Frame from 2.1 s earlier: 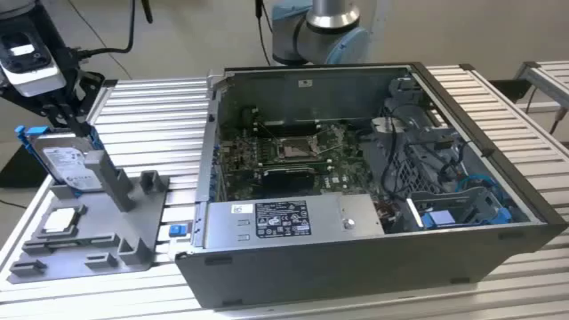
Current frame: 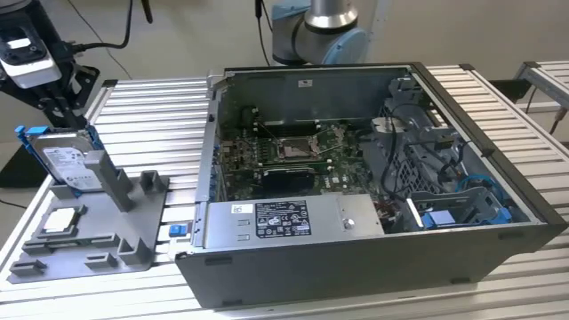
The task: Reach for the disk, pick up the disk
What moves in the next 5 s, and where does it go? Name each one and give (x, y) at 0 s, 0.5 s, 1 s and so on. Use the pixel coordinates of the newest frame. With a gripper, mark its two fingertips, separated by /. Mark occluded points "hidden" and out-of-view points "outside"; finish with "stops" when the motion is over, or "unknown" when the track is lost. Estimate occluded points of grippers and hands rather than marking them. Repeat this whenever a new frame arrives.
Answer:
gripper: (79, 131)/(79, 131) (74, 128)/(74, 128) (69, 127)/(69, 127) (60, 126)/(60, 126) (48, 127)/(48, 127) (38, 128)/(38, 128) (30, 128)/(30, 128) stops

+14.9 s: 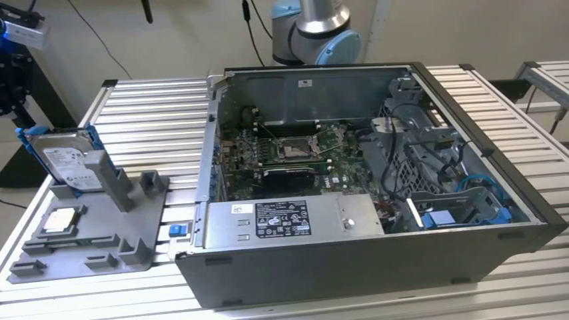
gripper: (25, 131)/(25, 131) (28, 132)/(28, 132) (31, 133)/(31, 133) (33, 133)/(33, 133) (37, 125)/(25, 137) (44, 110)/(10, 145) (44, 110)/(10, 145) (44, 110)/(11, 145) (46, 113)/(14, 148) (46, 116)/(16, 152) (47, 119)/(18, 155)

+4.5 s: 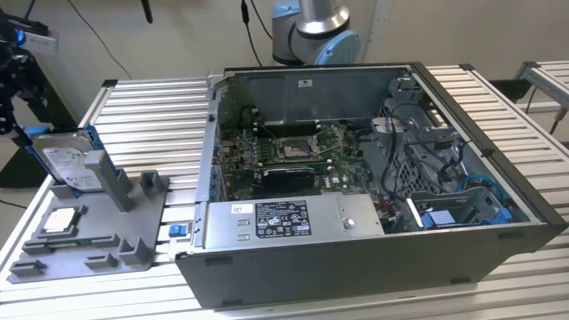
gripper: (46, 116)/(16, 152) (47, 119)/(18, 155) (48, 120)/(20, 156) (48, 120)/(20, 156) (49, 122)/(21, 157) (51, 124)/(23, 160) (52, 126)/(25, 162) (55, 129)/(28, 165) (57, 133)/(32, 168) (60, 137)/(36, 172) (63, 140)/(39, 175)

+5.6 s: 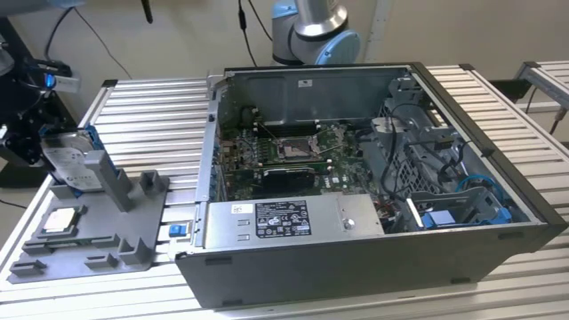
gripper: (65, 143)/(42, 178) (66, 145)/(43, 180) (67, 145)/(44, 180) (67, 145)/(44, 181) (67, 145)/(44, 180) (67, 145)/(44, 180) (64, 152)/(49, 175) (59, 165)/(59, 165) stops

